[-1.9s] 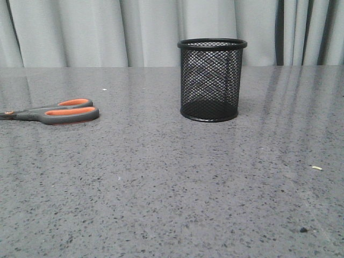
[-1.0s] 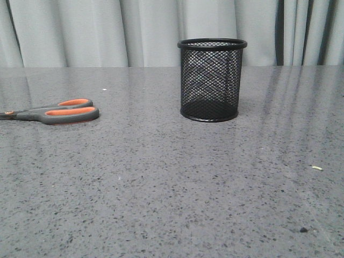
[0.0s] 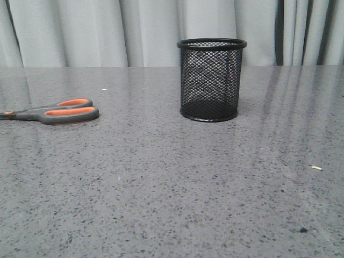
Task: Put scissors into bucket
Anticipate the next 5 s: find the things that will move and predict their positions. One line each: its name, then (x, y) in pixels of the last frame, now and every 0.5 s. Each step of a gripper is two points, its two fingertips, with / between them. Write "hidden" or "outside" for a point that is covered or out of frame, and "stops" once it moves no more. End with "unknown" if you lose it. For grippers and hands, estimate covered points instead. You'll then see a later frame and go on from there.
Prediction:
grey and orange scissors: (47, 112) (47, 112) (47, 112) (47, 112) (47, 112) (47, 112) (47, 112) (48, 113) (49, 114) (57, 107) hidden
robot's left gripper: outside outside outside outside outside (8, 84)/outside (15, 103)/outside (23, 105)/(8, 116) (29, 112)/(16, 121) (43, 83)/(37, 88) outside

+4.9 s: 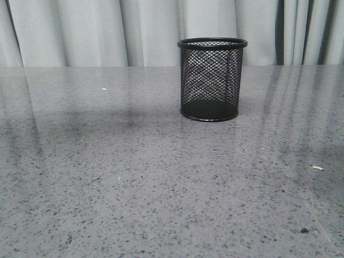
grey and orange scissors: hidden hidden hidden hidden hidden (240, 20) (240, 32) (240, 36) stops
robot's right gripper: outside outside outside outside outside outside (257, 1)/(265, 4) outside outside stops

